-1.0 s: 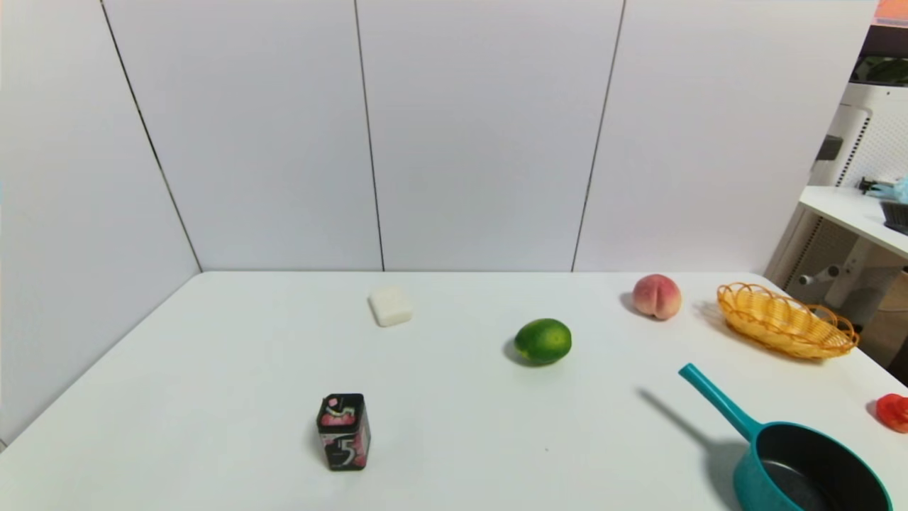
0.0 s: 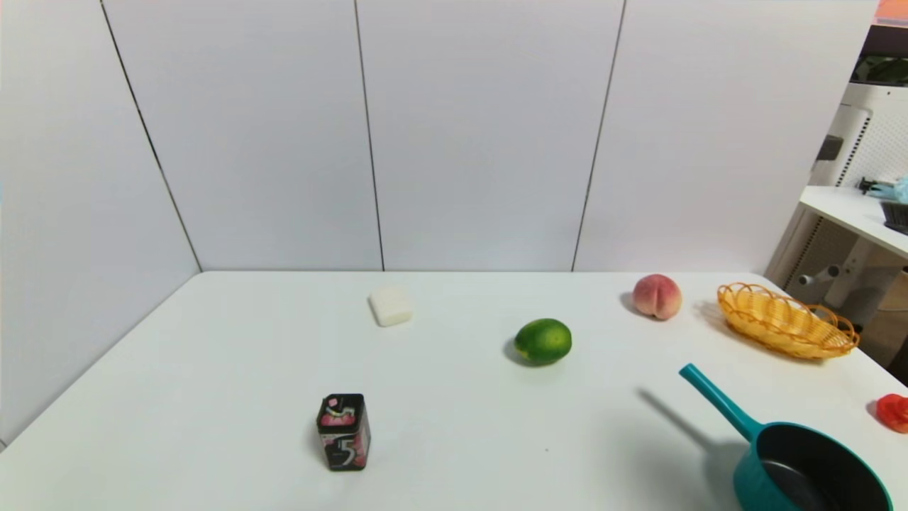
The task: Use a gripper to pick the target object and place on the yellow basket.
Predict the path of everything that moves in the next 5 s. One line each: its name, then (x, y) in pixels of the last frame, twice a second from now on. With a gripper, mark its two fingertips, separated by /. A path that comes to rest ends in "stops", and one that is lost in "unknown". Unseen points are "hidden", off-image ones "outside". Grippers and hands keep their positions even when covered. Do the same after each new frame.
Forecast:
teal saucepan: (800, 464) (800, 464) (800, 464) (801, 464) (803, 464) (802, 418) (800, 356) (798, 294) (790, 281) (782, 280) (777, 286)
robot's right gripper: outside (895, 460)/outside (831, 453)/(905, 422) (798, 461)/(865, 433) (814, 477)/(850, 461) (832, 455)/(835, 454) (827, 387)/(830, 386) (825, 288)/(828, 287) (820, 269)/(823, 269) (804, 283)/(807, 282) (799, 290)/(805, 289)

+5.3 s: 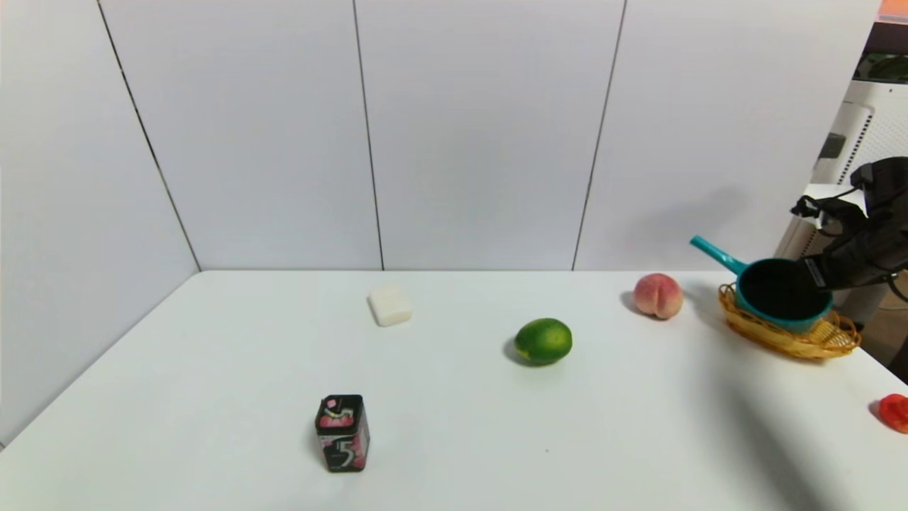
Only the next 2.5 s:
robot's right gripper: (788, 292)/(815, 287) (779, 291)/(827, 282) (793, 262)/(855, 251) (852, 279)/outside (875, 459)/outside outside

